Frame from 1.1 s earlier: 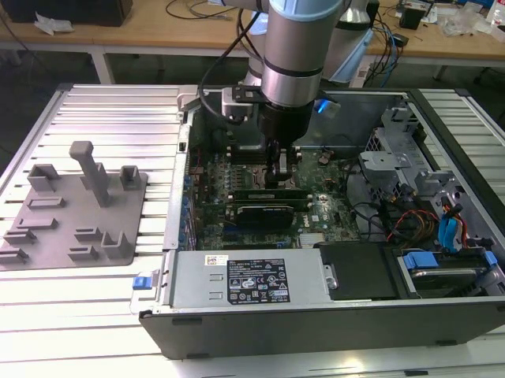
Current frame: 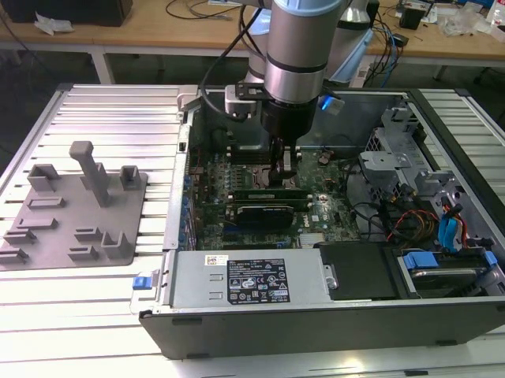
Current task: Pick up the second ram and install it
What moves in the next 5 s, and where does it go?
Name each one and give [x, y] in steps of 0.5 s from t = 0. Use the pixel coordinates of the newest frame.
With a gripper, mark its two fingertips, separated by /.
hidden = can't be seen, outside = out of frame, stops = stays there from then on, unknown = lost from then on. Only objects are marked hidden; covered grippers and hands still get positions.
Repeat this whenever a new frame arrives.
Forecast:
gripper: [272, 191]/[272, 194] [272, 191]/[272, 194] [272, 191]/[272, 194] [272, 191]/[272, 193] [272, 193]/[272, 193] [283, 194]/[283, 194] [295, 194]/[295, 194] [300, 196]/[300, 196] stops

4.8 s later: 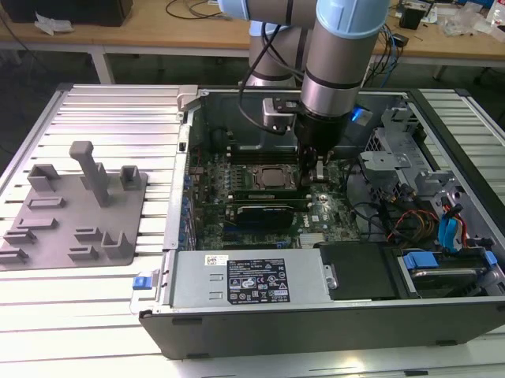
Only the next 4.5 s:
gripper: [300, 199]/[300, 199] [300, 196]/[300, 196] [289, 196]/[289, 196] [273, 196]/[273, 196] [257, 197]/[257, 197] [254, 198]/[254, 198] [254, 199]/[254, 199] [254, 199]/[254, 199] [254, 198]/[254, 198] [254, 192]/[254, 192]

